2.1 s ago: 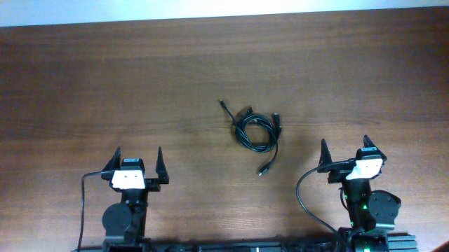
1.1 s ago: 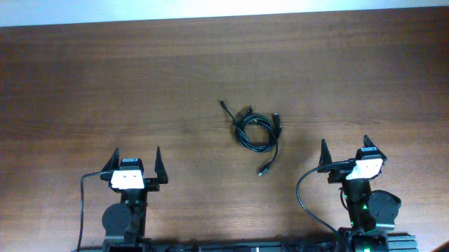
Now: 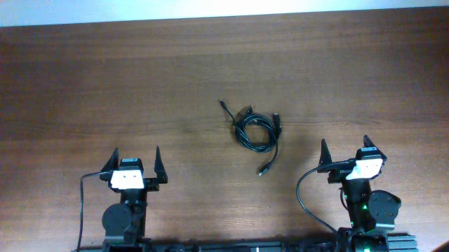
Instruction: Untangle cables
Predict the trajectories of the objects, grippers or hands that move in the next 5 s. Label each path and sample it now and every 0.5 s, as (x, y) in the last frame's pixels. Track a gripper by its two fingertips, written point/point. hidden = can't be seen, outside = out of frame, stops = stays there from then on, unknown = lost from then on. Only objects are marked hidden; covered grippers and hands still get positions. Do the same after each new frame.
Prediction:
robot's left gripper: (119, 149)/(157, 148) (120, 148)/(158, 148) (121, 147)/(159, 147) (122, 145)/(162, 147) (127, 130)/(167, 137) (179, 109)/(206, 120) (193, 123)/(219, 128) (189, 113)/(220, 116) (193, 112)/(224, 114) (195, 116)/(225, 118) (215, 118)/(242, 123)

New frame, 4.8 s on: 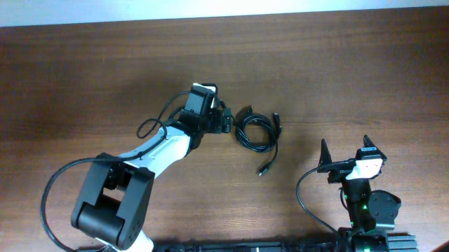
coiled black cable bundle: (256, 133) (256, 133) (262, 127) (257, 132) (239, 139) (222, 145) (221, 146) (221, 146) (221, 147) (220, 148) (216, 138)
robot's left gripper: (200, 114)/(229, 116) (233, 116)/(254, 120) (249, 115)/(252, 116) (246, 120)/(247, 120) (214, 126)/(215, 126) (204, 136)/(205, 136) (203, 137)/(206, 136) (182, 130)/(215, 130) (193, 162)/(216, 151) (205, 157)/(206, 156) (185, 132)/(187, 131)

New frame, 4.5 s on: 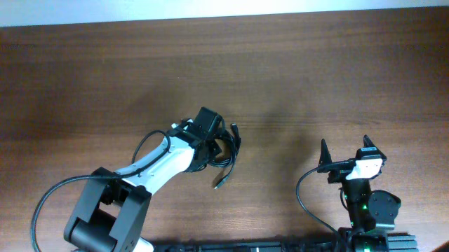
coiled black cable bundle: (220, 148) (216, 138) (212, 128) (208, 118) (207, 117) (210, 118) (215, 118) (205, 118) (217, 122) (228, 125) (232, 124)
robot's left gripper: (205, 157)/(206, 156) (185, 132)/(187, 131) (184, 123)/(186, 122) (189, 124)/(190, 124) (189, 124)/(190, 123) (194, 127)/(195, 126) (202, 130)/(203, 129) (187, 126)/(189, 125) (194, 129)/(196, 128) (214, 131)/(215, 130) (222, 123)/(223, 123)
robot's right gripper: (324, 140)/(361, 137) (321, 141)/(359, 136) (298, 156)/(307, 151) (299, 144)/(310, 143) (280, 129)/(290, 134) (232, 153)/(249, 150) (221, 153)/(234, 145) (218, 165)/(218, 165) (219, 140)/(219, 140) (231, 125)/(231, 125) (226, 123)/(239, 121)

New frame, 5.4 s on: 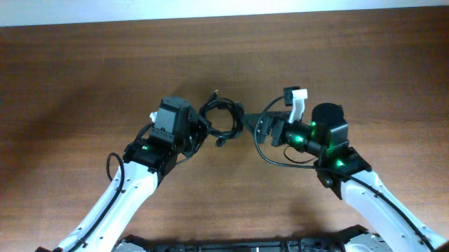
coiled black cable bundle: (222, 118) (222, 116) (231, 126) (238, 133) (247, 117) (242, 116) (233, 119) (230, 130) (236, 141) (240, 137) (245, 129)
robot's left gripper: (207, 126)/(208, 124) (211, 127)/(211, 125) (208, 128)/(210, 127) (226, 130)/(227, 130) (210, 135)/(237, 130) (223, 135)/(237, 118) (228, 129)/(229, 128) (211, 134)/(213, 134) (227, 135)/(228, 136) (234, 138)/(237, 139) (229, 123)/(250, 128)
robot's right gripper: (243, 119)/(261, 117) (230, 144)/(254, 135) (246, 131)/(265, 132) (247, 136)/(250, 135) (257, 124)/(257, 124) (248, 125)/(248, 125) (242, 122)/(254, 134) (251, 133)/(269, 131) (246, 141)/(253, 136) (249, 137)/(250, 137) (252, 126)/(252, 126)

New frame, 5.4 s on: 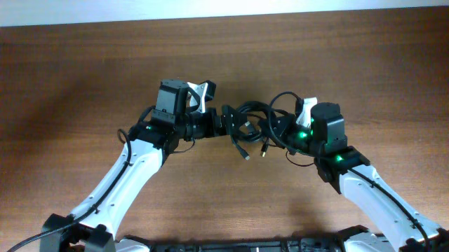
coiled black cable bundle: (253, 124) (259, 124) (256, 120) (256, 120) (256, 120) (252, 120) (243, 120) (222, 126) (217, 118) (220, 116) (223, 115)
robot's left gripper: (223, 124)/(246, 119) (201, 133)/(228, 124) (200, 131)/(230, 121) (208, 133)/(234, 115) (222, 135)/(246, 114) (230, 127)/(245, 111) (236, 122)/(237, 121) (203, 113)/(205, 114) (201, 111)/(203, 110) (205, 115)/(207, 114) (209, 116)/(210, 114)
robot's right gripper: (261, 124)/(262, 124) (268, 125)/(268, 126) (266, 121)/(266, 121) (265, 121)/(265, 121) (265, 121)/(265, 121) (262, 124)/(262, 124) (255, 124)/(258, 129) (247, 134)/(260, 132) (228, 151)/(238, 148) (228, 135)/(236, 135) (230, 138)/(230, 138)

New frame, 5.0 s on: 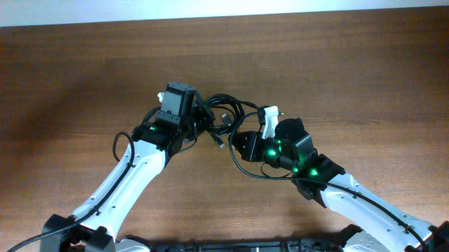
coiled black cable bundle: (223, 115) (217, 130) (219, 130) (225, 130) (234, 129) (234, 124) (233, 124) (240, 126) (245, 125) (248, 122) (249, 119)
robot's left gripper: (209, 116)/(210, 114) (204, 122)/(207, 122) (208, 113)/(210, 113) (224, 117)/(226, 118) (227, 115)/(229, 116) (223, 111)/(225, 111) (222, 110)/(224, 110) (231, 112)/(233, 112) (253, 115)/(255, 116) (257, 119)/(259, 121) (263, 122)/(264, 123)
robot's right gripper: (230, 138)/(230, 138) (236, 142)/(237, 142) (242, 152)/(260, 150) (242, 146)/(259, 137) (239, 148)/(251, 144) (235, 148)/(246, 144) (237, 149)/(238, 149) (242, 133)/(242, 133) (242, 127)/(242, 127) (253, 119)/(253, 119) (255, 110)/(257, 111)

